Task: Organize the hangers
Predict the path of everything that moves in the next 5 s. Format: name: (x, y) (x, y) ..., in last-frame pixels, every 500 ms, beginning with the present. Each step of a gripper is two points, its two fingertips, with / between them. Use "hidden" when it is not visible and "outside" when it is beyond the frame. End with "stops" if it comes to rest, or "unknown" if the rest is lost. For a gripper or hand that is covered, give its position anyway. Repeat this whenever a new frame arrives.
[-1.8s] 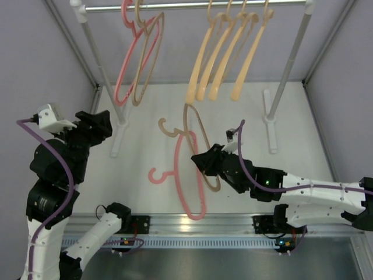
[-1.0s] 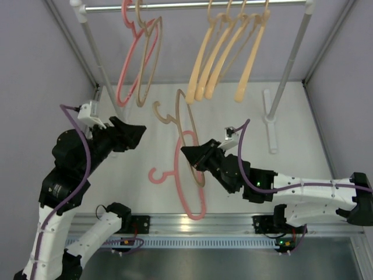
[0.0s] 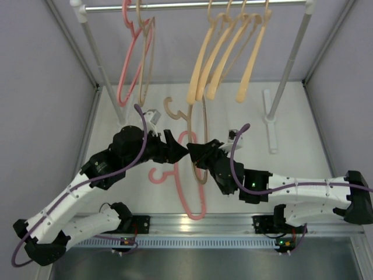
thin tan plastic hanger: (193, 134) (193, 135) (193, 135) (193, 132) (193, 128) (185, 117) (179, 107) (178, 84) (170, 62) (158, 53) (160, 49)
robot's left gripper: (173, 148)/(187, 150) (172, 136)/(187, 135) (180, 135)/(192, 133) (190, 133)/(193, 133) (191, 133)/(192, 132) (175, 127)/(177, 127) (174, 116)/(176, 116) (175, 93)/(177, 93) (167, 67)/(169, 67) (151, 52)/(153, 52) (160, 47)/(161, 47)
robot's right gripper: (189, 144)/(191, 144) (187, 145)/(189, 146) (187, 145)/(190, 146) (187, 146)/(190, 147) (185, 148)/(189, 149) (199, 148)/(212, 151) (208, 150)/(220, 153) (214, 150)/(226, 153) (219, 150)/(232, 154) (223, 149)/(237, 152) (226, 148)/(241, 151)

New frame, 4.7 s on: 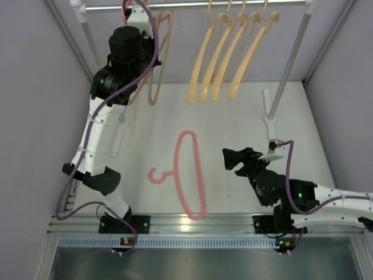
thin tan plastic hanger: (157, 51) (163, 47) (163, 45) (162, 44) (163, 44) (161, 45) (161, 45) (163, 44) (163, 45) (159, 51) (158, 53)
robot's left gripper: (154, 48)/(156, 48) (160, 44)/(161, 44) (161, 41)/(163, 41) (159, 39)/(160, 39) (159, 40)/(160, 40) (157, 40)/(159, 40) (156, 39)/(158, 39) (161, 38)/(162, 38) (158, 38)/(167, 38) (145, 36)/(159, 36) (124, 45)/(139, 44)

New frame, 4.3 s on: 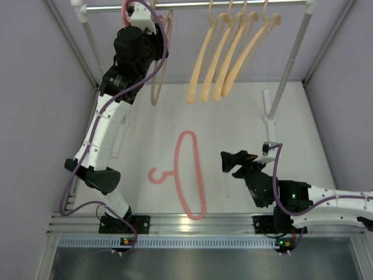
pink plastic hanger: (185, 174) (185, 174) (185, 174) (185, 174) (185, 174) (185, 174) (185, 174) (184, 173) (183, 169) (182, 162) (181, 158)
robot's left gripper: (152, 38)/(165, 38) (130, 39)/(146, 39) (98, 82)/(112, 80) (87, 108)/(101, 103) (93, 119)/(107, 113) (102, 131)/(116, 126) (132, 150)/(143, 145) (144, 163)/(153, 158) (151, 171)/(160, 166) (156, 173)/(164, 169) (170, 179)/(179, 177)
robot's right gripper: (223, 151)/(239, 154) (222, 153)/(237, 155) (207, 156)/(225, 155) (179, 176)/(192, 171) (175, 183)/(186, 178) (173, 182)/(181, 178) (173, 180)/(179, 177) (174, 177)/(177, 176) (179, 174)/(181, 173) (173, 165)/(175, 164) (171, 160)/(174, 159)

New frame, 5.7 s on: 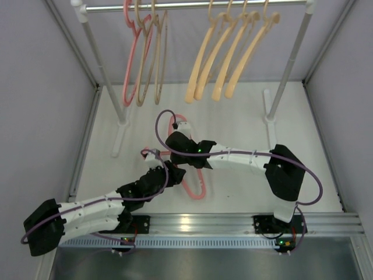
pink plastic hanger: (182, 156) (179, 156) (176, 157) (164, 155) (140, 142) (126, 123) (121, 88) (120, 67) (120, 56) (121, 49) (126, 48)
robot's left gripper: (176, 172)/(185, 170) (178, 170)/(179, 169) (174, 169)/(174, 169) (163, 166)/(164, 166) (143, 154)/(144, 154) (128, 133)/(129, 133) (121, 100)/(122, 100) (118, 79)/(120, 78) (118, 66)/(119, 66) (119, 57)/(120, 57) (124, 55)/(125, 55)
robot's right gripper: (172, 157)/(174, 157) (173, 158)/(175, 158) (168, 160)/(184, 159) (171, 155)/(189, 153) (185, 162)/(202, 160) (193, 164)/(210, 162) (199, 166)/(216, 165) (201, 165)/(218, 164) stops

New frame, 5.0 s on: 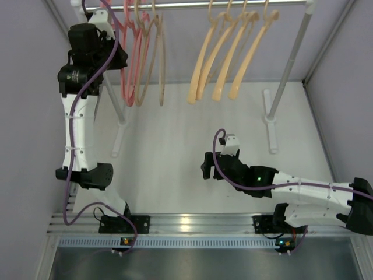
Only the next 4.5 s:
pink plastic hanger: (126, 48) (131, 49) (135, 47) (138, 45) (136, 46) (129, 49) (125, 53) (128, 52) (126, 53) (125, 54)
robot's left gripper: (124, 55)/(125, 55) (127, 49)/(128, 49) (132, 48)/(134, 48) (134, 47)/(135, 47) (132, 48)/(134, 48) (129, 46)/(133, 46) (116, 50)/(123, 49) (104, 62)/(113, 61) (128, 107)/(136, 108) (128, 123)/(136, 125)
robot's right gripper: (202, 166)/(220, 163) (202, 166)/(220, 163) (202, 166)/(220, 163) (202, 166)/(220, 163) (202, 166)/(220, 163) (202, 166)/(220, 163) (202, 166)/(219, 163) (203, 163)/(221, 160) (218, 157)/(237, 155) (242, 152)/(260, 154)

